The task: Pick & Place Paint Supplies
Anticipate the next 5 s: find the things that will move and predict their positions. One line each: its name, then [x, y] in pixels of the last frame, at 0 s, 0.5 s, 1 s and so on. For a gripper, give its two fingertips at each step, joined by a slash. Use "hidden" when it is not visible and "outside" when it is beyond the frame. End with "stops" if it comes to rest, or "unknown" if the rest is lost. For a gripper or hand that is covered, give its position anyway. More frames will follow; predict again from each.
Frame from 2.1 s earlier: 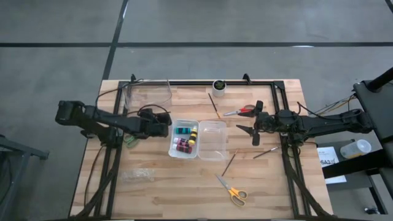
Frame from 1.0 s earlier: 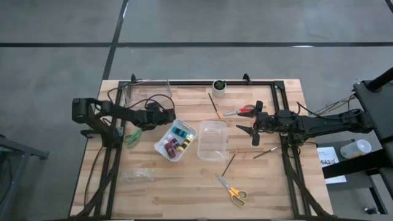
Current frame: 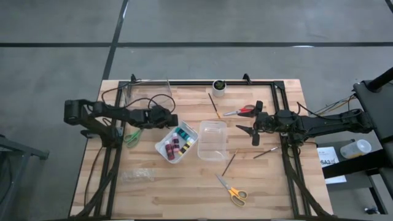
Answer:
white plastic tub: [177, 142] [177, 142] [178, 144] [182, 146] [182, 146] [182, 145] [182, 139] [184, 137] stops
yellow paint bottle: [185, 147] [186, 148] [187, 149] [191, 150] [191, 150] [191, 149] [190, 142] [193, 138] stops
pink paint bottle: [176, 143] [176, 144] [177, 145] [181, 147] [181, 147] [181, 146] [181, 142] stops
dark red paint bottle: [170, 151] [170, 152] [171, 153] [175, 157] [175, 157] [176, 156] [179, 151] [182, 148] stops
robot's left gripper: [167, 122]/[173, 122] [163, 127]/[169, 127] [164, 136]/[169, 139] [168, 139]/[174, 140] [169, 142]/[174, 144] [170, 142]/[172, 143] [171, 139]/[171, 139] [173, 138]/[174, 138] [173, 137]/[176, 136] [164, 132]/[167, 131] [160, 130]/[163, 129]

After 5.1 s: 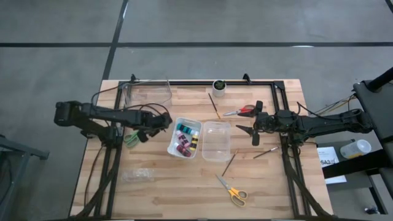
short dark paintbrush: [160, 122] [160, 122] [160, 122] [161, 122] [161, 123] [161, 123] [162, 125] [163, 127] [172, 122] [187, 122] [203, 127]
robot's left gripper: [160, 130]/[163, 128] [161, 128]/[164, 126] [162, 128]/[165, 126] [162, 128]/[163, 128] [164, 128]/[164, 128] [163, 128]/[163, 128] [164, 130]/[164, 130] [165, 135]/[165, 135] [169, 121]/[169, 121] [189, 118]/[189, 118] [207, 127]/[207, 127]

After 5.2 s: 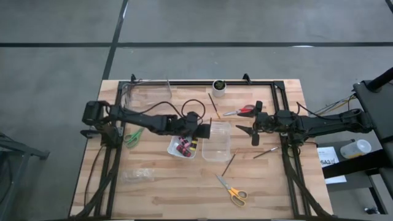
short dark paintbrush: [209, 130] [210, 137] [210, 140] [210, 144] [207, 144] stops
robot's left gripper: [209, 133]/[209, 133] [210, 142]/[210, 142] [208, 146]/[209, 146] [208, 146]/[211, 145] [214, 141]/[217, 142] [208, 135]/[208, 139] [182, 135]/[182, 140] [155, 129]/[153, 134] stops

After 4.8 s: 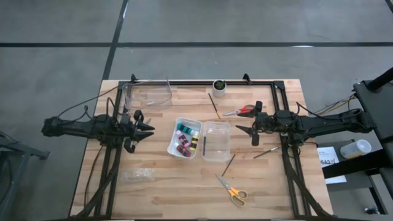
robot's left gripper: [155, 129]/[154, 133] [155, 129]/[154, 133] [157, 133]/[156, 137] [155, 138]/[155, 142] stops
robot's right gripper: [236, 126]/[237, 116] [236, 126]/[237, 116] [234, 114]/[238, 107] [218, 101]/[225, 95] [212, 101]/[219, 96] [211, 106]/[218, 102] [211, 108]/[218, 105] [210, 110]/[217, 106] [213, 110]/[215, 109] stops

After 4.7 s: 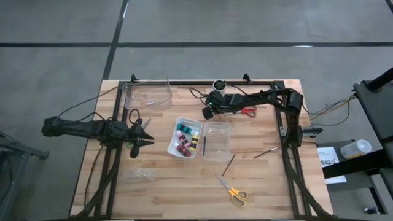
black paintbrush with gold tip: [214, 106] [215, 105] [218, 101] [221, 108] [219, 122] [217, 133] [216, 136] [216, 140] [215, 145] stops
robot's right gripper: [214, 109]/[214, 109] [213, 107]/[214, 107] [216, 100]/[216, 100] [217, 108]/[217, 108] [218, 128]/[218, 128] [219, 139]/[219, 139] [218, 144]/[219, 144] [218, 145]/[219, 145] [216, 145]/[220, 144] [221, 149]/[224, 145] [244, 149]/[243, 143]

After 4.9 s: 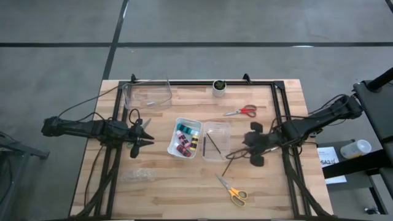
brown paintbrush with gold tip: [230, 163] [230, 163] [230, 163] [230, 163] [230, 163] [230, 163] [229, 161] [228, 160] [227, 160] [228, 163] [218, 153]
robot's right gripper: [243, 149]/[243, 144] [244, 150]/[242, 145] [241, 156]/[238, 151] [239, 155]/[237, 150] [237, 154]/[235, 149] [237, 156]/[235, 151] [237, 154]/[237, 153] [237, 154]/[237, 154] [238, 154]/[238, 154] [237, 157]/[237, 157] [228, 151]/[228, 151]

